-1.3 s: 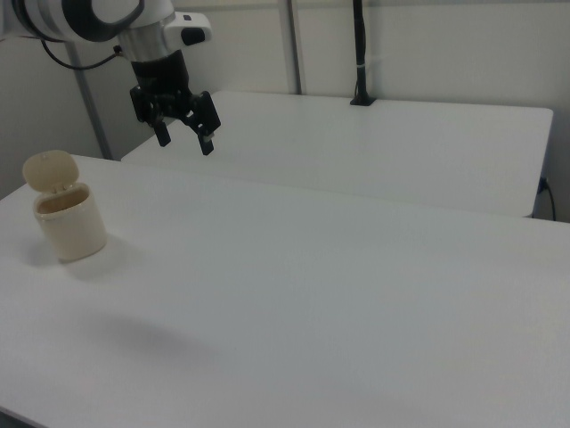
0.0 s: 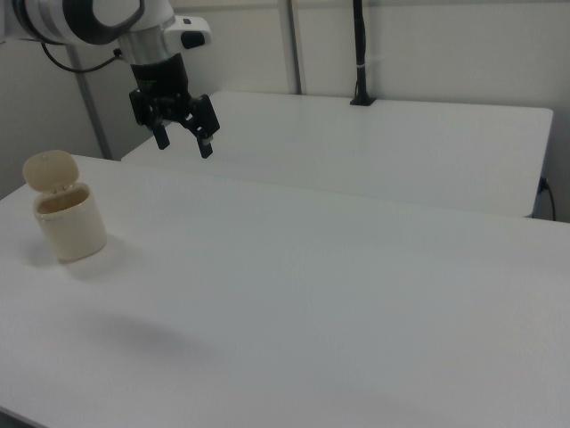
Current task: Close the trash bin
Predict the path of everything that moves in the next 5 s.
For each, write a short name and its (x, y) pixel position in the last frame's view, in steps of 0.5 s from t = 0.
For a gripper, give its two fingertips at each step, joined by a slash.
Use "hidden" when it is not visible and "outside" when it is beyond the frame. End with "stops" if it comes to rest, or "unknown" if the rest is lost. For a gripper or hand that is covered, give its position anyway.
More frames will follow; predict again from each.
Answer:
black robot gripper: (164, 147)/(206, 156) (134, 141)/(173, 152) (103, 136)/(141, 147) (85, 135)/(109, 142) (68, 135)/(77, 137) (50, 140)/(54, 140) (41, 147)/(44, 147) (42, 149)/(45, 149) (44, 153)/(47, 153) (48, 161)/(52, 161) (53, 170)/(56, 170)

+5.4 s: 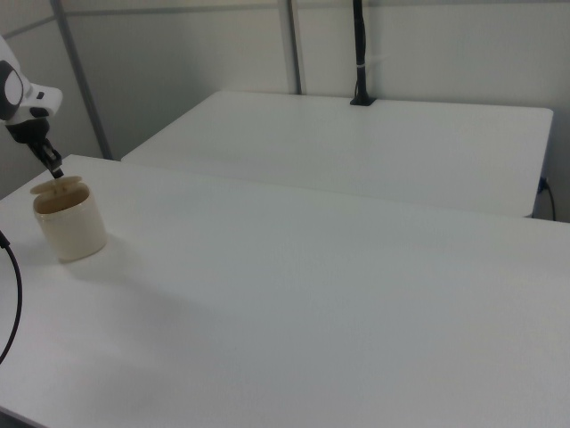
cream trash bin lid: (56, 185) (60, 194) (62, 197) stops
black robot gripper: (56, 177)/(60, 177) (62, 196)/(66, 196) (63, 203)/(67, 202) (70, 200)/(74, 199) (88, 178)/(92, 178) (106, 157)/(111, 158) (128, 145)/(134, 147) (161, 158)/(170, 161) (171, 162)/(190, 167) (166, 161)/(201, 170) (164, 160)/(207, 171)

